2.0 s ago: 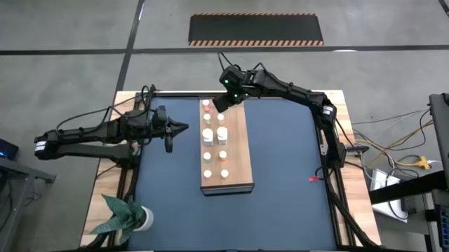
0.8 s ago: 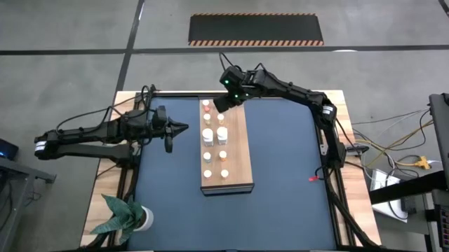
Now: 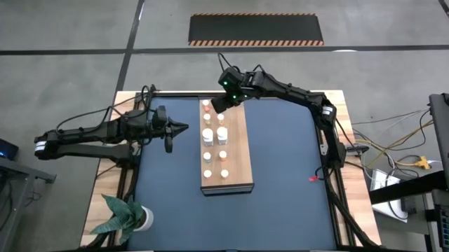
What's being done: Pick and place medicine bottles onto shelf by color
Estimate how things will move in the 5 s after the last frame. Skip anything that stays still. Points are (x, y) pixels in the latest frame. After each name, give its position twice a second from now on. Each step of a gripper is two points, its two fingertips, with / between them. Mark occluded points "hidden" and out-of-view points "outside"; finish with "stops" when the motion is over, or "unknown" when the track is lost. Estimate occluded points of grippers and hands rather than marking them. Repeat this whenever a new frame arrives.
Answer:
robot's right gripper: (224, 103)/(224, 103) (228, 104)/(228, 104) (225, 104)/(225, 104) (226, 106)/(226, 106) (224, 107)/(224, 107) (227, 104)/(227, 104) (221, 113)/(221, 113) (231, 122)/(231, 122) (229, 135)/(229, 135) (230, 136)/(230, 136) (224, 121)/(224, 121)

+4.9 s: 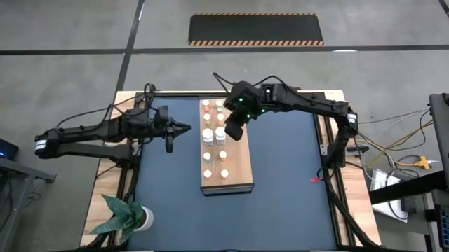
robot's left gripper: (190, 127)/(190, 127) (182, 125)/(182, 125) (174, 140)/(174, 140) (157, 149)/(157, 149) (168, 154)/(168, 154) (173, 157)/(173, 157) (175, 158)/(175, 158) stops
robot's right gripper: (226, 124)/(226, 124) (221, 115)/(221, 115) (228, 134)/(228, 134) (244, 152)/(244, 152) (265, 148)/(265, 148) (275, 147)/(275, 147) (284, 145)/(284, 145) (281, 147)/(281, 147) (280, 156)/(280, 156) (281, 149)/(281, 149) (281, 149)/(281, 149)

